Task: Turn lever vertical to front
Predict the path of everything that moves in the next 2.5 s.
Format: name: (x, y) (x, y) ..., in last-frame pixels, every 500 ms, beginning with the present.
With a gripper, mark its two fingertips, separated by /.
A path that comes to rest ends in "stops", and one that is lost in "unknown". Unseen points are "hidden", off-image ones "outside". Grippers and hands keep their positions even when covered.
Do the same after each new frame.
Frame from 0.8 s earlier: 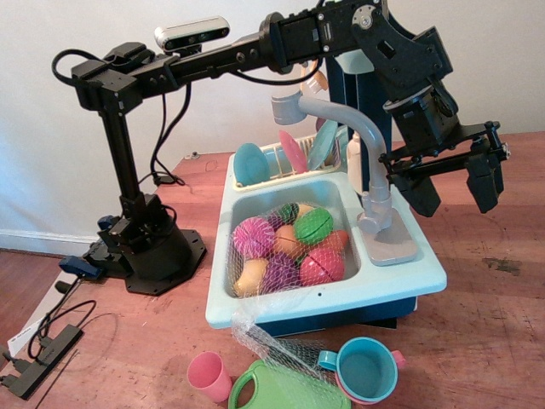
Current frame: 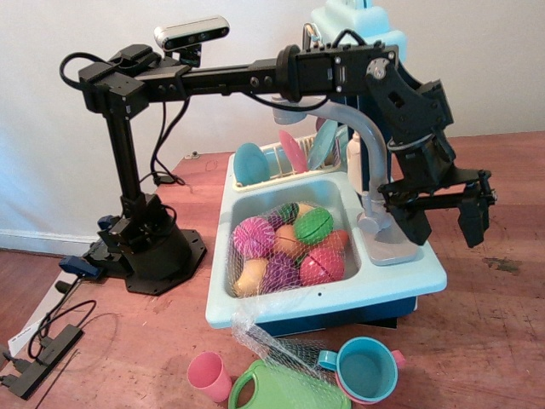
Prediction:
black robot gripper: (422, 245)/(473, 246) (405, 235)/(454, 235) (389, 235)/(434, 233) (373, 249)/(415, 246) (365, 257)/(405, 254) (369, 259)/(407, 253)

